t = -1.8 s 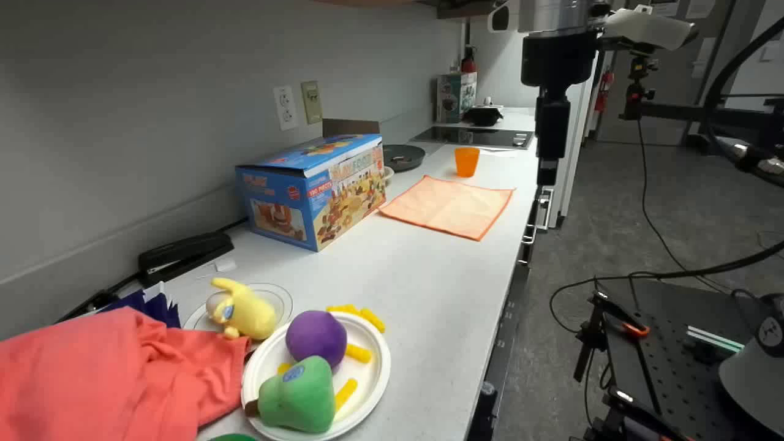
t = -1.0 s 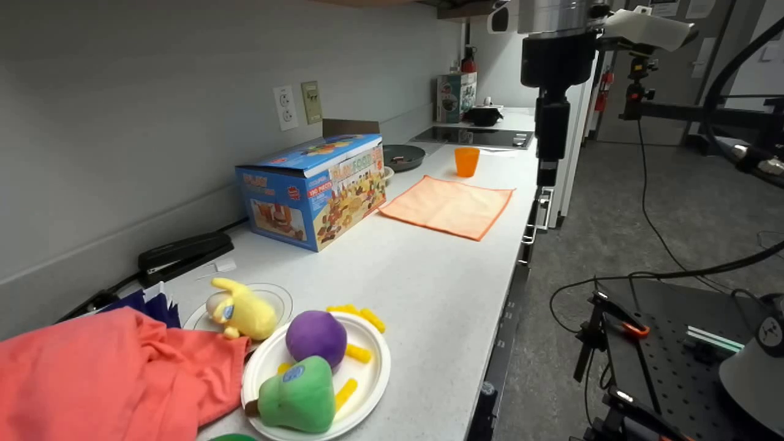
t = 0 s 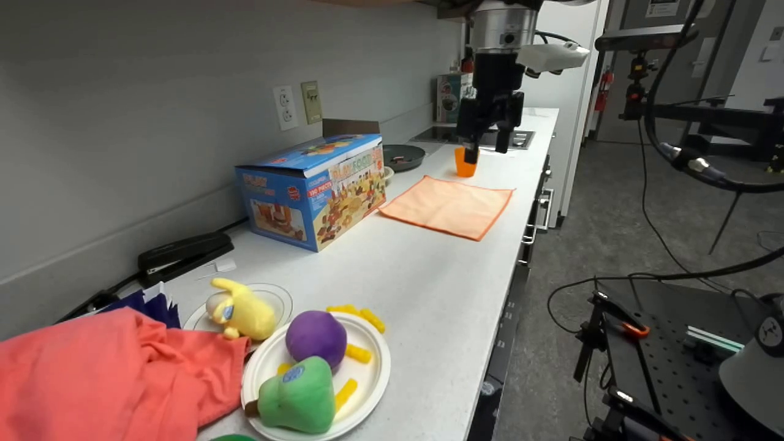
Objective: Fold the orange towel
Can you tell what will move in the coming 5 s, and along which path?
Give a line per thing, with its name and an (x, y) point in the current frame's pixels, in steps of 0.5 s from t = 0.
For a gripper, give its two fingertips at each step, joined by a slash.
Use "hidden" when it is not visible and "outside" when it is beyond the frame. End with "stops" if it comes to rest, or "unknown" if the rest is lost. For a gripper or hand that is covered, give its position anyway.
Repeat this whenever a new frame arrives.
gripper: (499, 151)/(471, 162) (484, 153)/(454, 164) (481, 159)/(448, 168) (457, 166)/(422, 172) (431, 172)/(399, 181) (419, 180)/(387, 191) (419, 182)/(387, 193) (408, 187)/(377, 199) (402, 194)/(372, 207) (398, 201)/(374, 212) (389, 203)/(383, 206)

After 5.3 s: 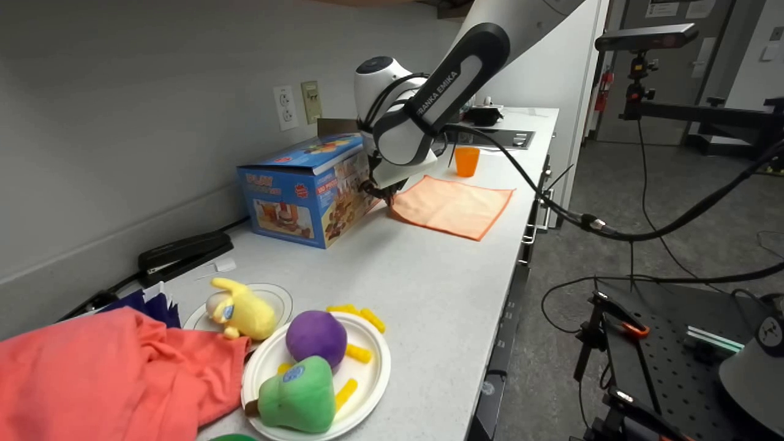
orange towel: (451, 206) (455, 204) (461, 200) (464, 194) (462, 202) (463, 204) (465, 203) (467, 202) stops
gripper: (389, 202)/(388, 202) (396, 183)/(396, 183) (415, 154)/(414, 154) (435, 135)/(434, 135) (436, 166)/(436, 166) (442, 173)/(441, 173) (456, 167)/(455, 167) (470, 164)/(469, 164) (469, 164)/(469, 164) (472, 166)/(471, 166) (488, 164)/(487, 164)

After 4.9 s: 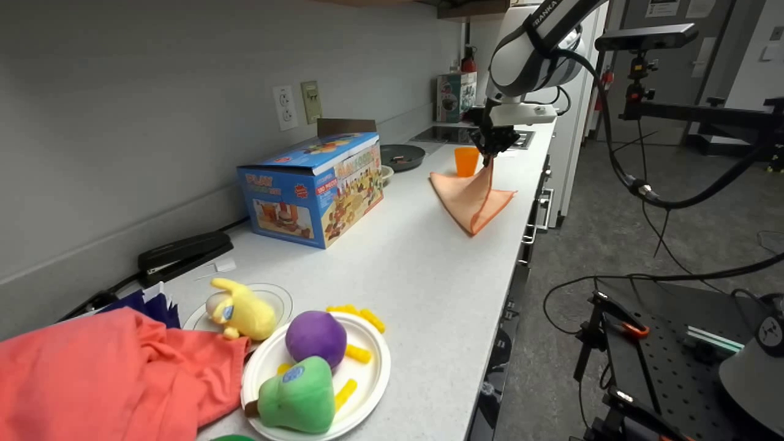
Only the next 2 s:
gripper: (486, 165)/(485, 165) (489, 164)/(488, 164) (493, 165)/(486, 166) (499, 159)/(474, 162) (466, 156)/(437, 161)

